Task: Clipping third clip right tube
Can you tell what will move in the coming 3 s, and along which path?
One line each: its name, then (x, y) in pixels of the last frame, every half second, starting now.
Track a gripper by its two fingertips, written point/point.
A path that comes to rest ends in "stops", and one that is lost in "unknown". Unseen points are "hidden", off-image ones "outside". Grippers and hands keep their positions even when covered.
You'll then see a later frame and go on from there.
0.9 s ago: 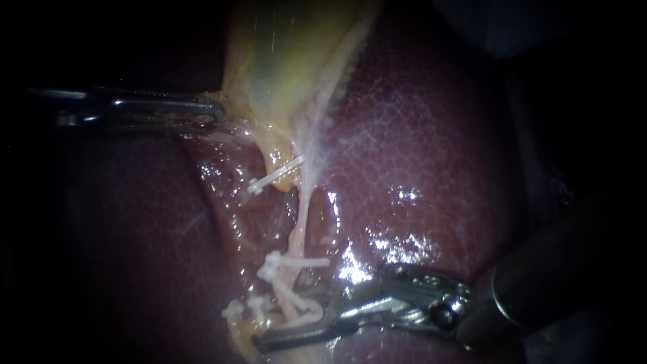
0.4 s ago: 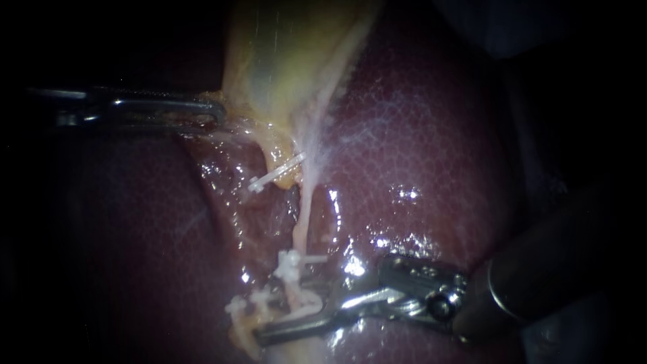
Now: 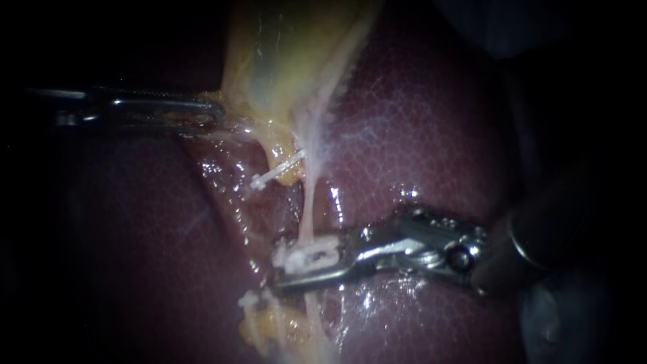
white surgical clip: (309, 253) (310, 212) (305, 204) (300, 195) stops
right gripper: (271, 288)/(279, 243) (273, 244)/(282, 199) (269, 229)/(274, 192) (266, 214)/(266, 184) (264, 214)/(262, 185) (272, 208)/(268, 180) (259, 201)/(259, 189)

